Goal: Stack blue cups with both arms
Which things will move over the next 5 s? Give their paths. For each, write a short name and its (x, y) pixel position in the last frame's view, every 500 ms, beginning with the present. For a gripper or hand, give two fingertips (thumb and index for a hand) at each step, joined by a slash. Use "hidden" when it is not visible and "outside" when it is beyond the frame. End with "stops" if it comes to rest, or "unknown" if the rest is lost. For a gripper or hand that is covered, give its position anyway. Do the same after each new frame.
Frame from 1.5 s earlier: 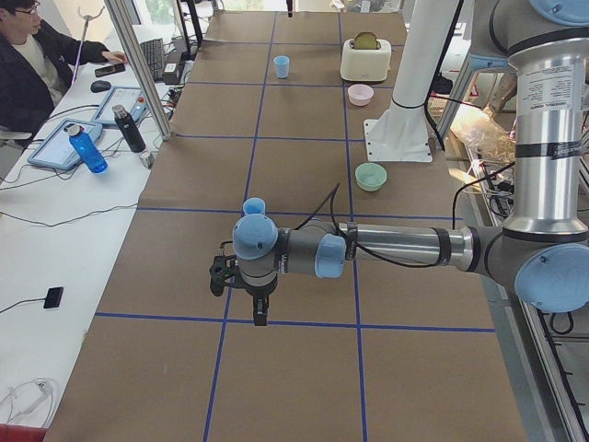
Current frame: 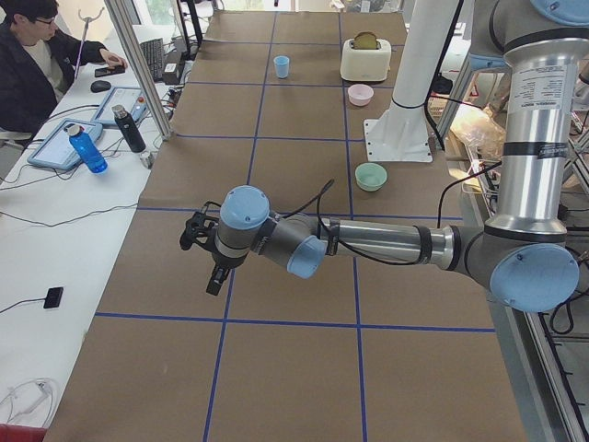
light blue cup: hidden hidden (254, 212) (254, 212) (253, 212) (252, 208) (253, 178) (261, 141) (274, 136) (286, 131) (292, 129)
robot's left gripper: (215, 288)/(229, 258) (212, 248)/(225, 222) (225, 223)/(231, 201) (238, 220)/(243, 201) (244, 219)/(247, 207) (247, 213)/(247, 213) (248, 182)/(248, 182) (259, 143)/(259, 142) (282, 128)/(282, 127) (289, 130)/(289, 130) (290, 131)/(290, 130)

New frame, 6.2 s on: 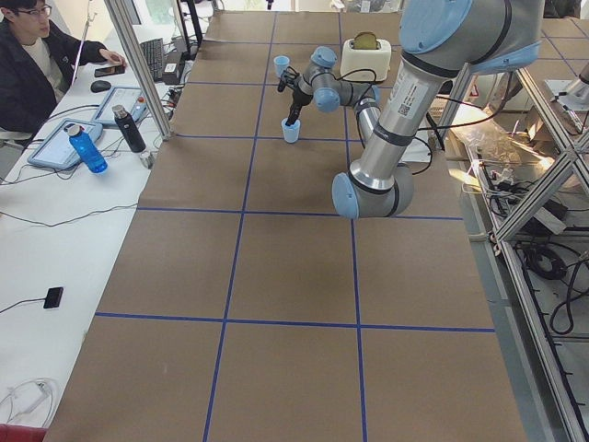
light blue cup: (282, 66) (282, 66) (282, 66) (282, 66) (282, 66) (282, 66) (282, 66) (281, 69) (280, 81) (279, 92) (282, 103)
robot's left gripper: (287, 126)/(291, 113) (255, 153)/(265, 137) (214, 232)/(232, 210) (230, 329)/(245, 298) (239, 344)/(253, 311) (239, 344)/(253, 311) (238, 343)/(252, 310) (239, 344)/(253, 311) (249, 343)/(259, 309) (253, 342)/(263, 308) (254, 343)/(263, 308)
robot's right gripper: (268, 12)/(267, 4) (270, 15)/(269, 8) (275, 26)/(274, 20) (280, 44)/(278, 35) (285, 57)/(282, 48) (283, 62)/(281, 54) (281, 61)/(281, 59) (279, 58)/(279, 57) (268, 54)/(268, 54) (272, 77)/(273, 77) (286, 99)/(286, 99)

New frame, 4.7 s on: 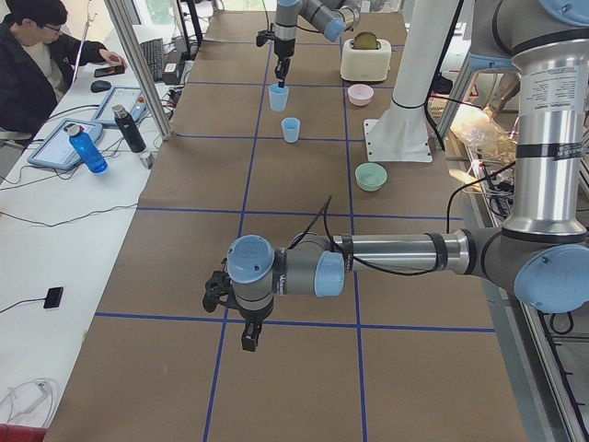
light blue cup: (278, 98) (285, 108) (290, 115) (294, 119) (294, 123) (292, 126) stops
hand on the right: (117, 64)/(127, 65) (117, 64)/(127, 65) (117, 64)/(127, 65) (116, 64)/(126, 65) (116, 64)/(126, 65) (112, 60)/(123, 61) (104, 50)/(115, 52) (95, 40)/(106, 42) (103, 45)/(112, 47) (117, 56)/(124, 56) (120, 58)/(127, 59)
hand on the left: outside outside outside outside outside outside outside (41, 86)/(50, 88) (44, 81)/(52, 84) (48, 74)/(56, 77) (57, 70)/(65, 74)
robot's left gripper: (254, 342)/(263, 308) (254, 343)/(263, 308) (254, 343)/(263, 309) (254, 344)/(264, 309) (255, 344)/(264, 310) (255, 344)/(264, 310) (255, 342)/(264, 308) (257, 337)/(264, 303) (267, 334)/(274, 300) (276, 331)/(282, 297) (276, 332)/(283, 298)
robot's right gripper: (281, 89)/(281, 89) (288, 102)/(288, 102) (293, 108)/(293, 107) (297, 110)/(297, 110) (298, 112)/(298, 111) (294, 112)/(296, 108) (269, 88)/(273, 77) (254, 41)/(254, 32) (274, 20)/(273, 10) (292, 13)/(291, 4) (294, 13)/(294, 4)

